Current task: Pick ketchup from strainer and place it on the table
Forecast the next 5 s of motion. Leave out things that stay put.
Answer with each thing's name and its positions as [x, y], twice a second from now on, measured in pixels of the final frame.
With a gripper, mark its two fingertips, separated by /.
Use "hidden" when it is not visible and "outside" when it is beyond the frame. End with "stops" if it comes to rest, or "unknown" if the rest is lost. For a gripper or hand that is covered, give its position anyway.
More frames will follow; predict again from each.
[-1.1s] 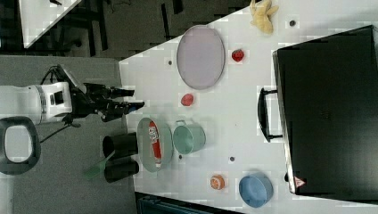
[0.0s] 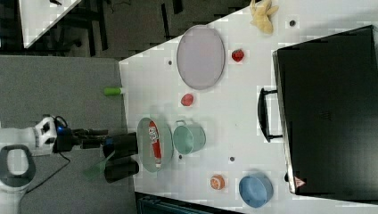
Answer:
red ketchup bottle: [155, 142] [155, 142] [155, 142] [154, 141] [153, 140] [147, 139] [133, 139] [153, 134] [183, 127] [213, 119] [221, 119]
black robot gripper: [108, 132]/[115, 141] [121, 133]/[128, 140] [133, 135]/[142, 139] [141, 136]/[149, 139] [146, 137]/[154, 140] [146, 138]/[152, 140] [133, 139]/[141, 141] [151, 134]/[161, 138] [179, 128]/[190, 133] [207, 121]/[220, 129] [200, 114]/[214, 124]

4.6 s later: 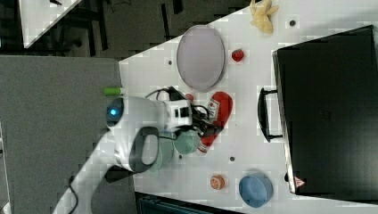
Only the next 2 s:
red ketchup bottle: [217, 118] [221, 119] [226, 119] [230, 119] [230, 119]
black robot gripper: [210, 121]/[223, 128] [198, 113]/[213, 123] [186, 106]/[203, 118] [169, 100]/[188, 115] [115, 103]/[132, 124]

